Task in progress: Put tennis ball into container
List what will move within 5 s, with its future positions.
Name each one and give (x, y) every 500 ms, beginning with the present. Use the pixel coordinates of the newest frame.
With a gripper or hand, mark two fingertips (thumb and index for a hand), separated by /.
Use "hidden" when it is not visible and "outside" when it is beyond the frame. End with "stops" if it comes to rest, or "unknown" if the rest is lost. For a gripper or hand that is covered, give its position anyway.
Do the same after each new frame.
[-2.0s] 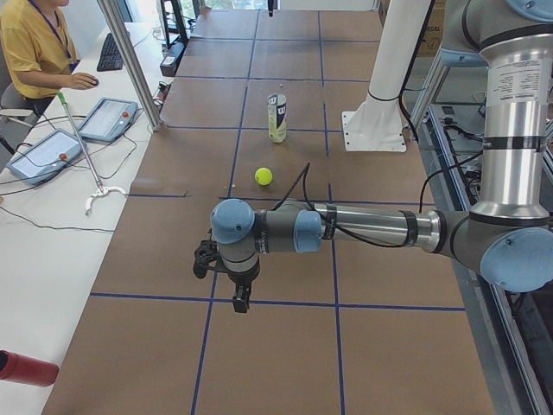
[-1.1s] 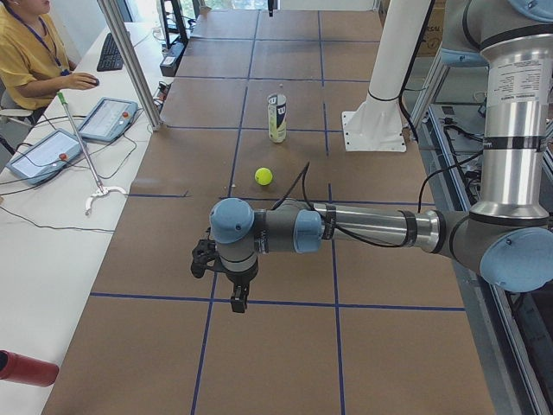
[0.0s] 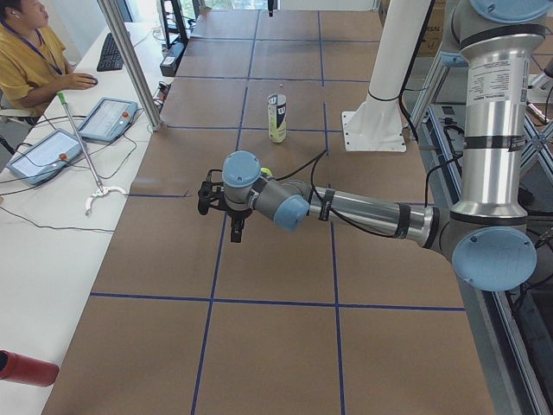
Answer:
yellow tennis ball: (264, 176) (264, 176) (264, 176) (264, 176) (264, 176) (264, 176) (263, 163) (268, 113) (274, 80) (274, 86) (274, 91)
left gripper: (235, 242)/(238, 231) (248, 216)/(248, 206) (262, 189)/(258, 181) (269, 177)/(263, 170) (268, 180)/(262, 172) (268, 183)/(261, 174) (268, 170)/(260, 160) (275, 118)/(264, 111) (282, 85)/(268, 79) (282, 90)/(267, 83) (282, 95)/(268, 88)

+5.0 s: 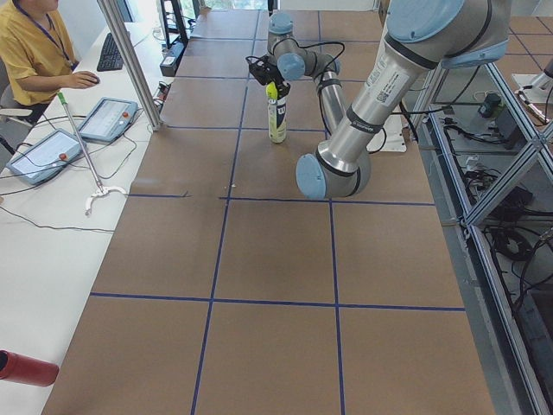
left gripper: (283, 95)/(268, 88) (283, 97)/(268, 90) (283, 99)/(269, 92) (273, 123)/(263, 115) (262, 147)/(258, 138) (252, 171)/(253, 161) (237, 258)/(240, 247) (231, 304)/(234, 291) (230, 313)/(233, 299) (230, 322)/(232, 308) (232, 318)/(235, 304)

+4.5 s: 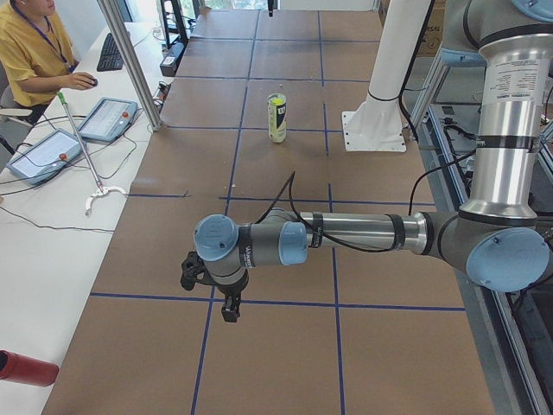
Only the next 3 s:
left gripper: (230, 322)/(232, 308) (232, 318)/(235, 304) (234, 315)/(237, 301) (237, 312)/(239, 298) (239, 313)/(242, 299) (242, 314)/(245, 301) (247, 316)/(249, 303)
hand on the right: outside outside outside outside outside (91, 50)/(97, 48) (102, 52)/(111, 51)

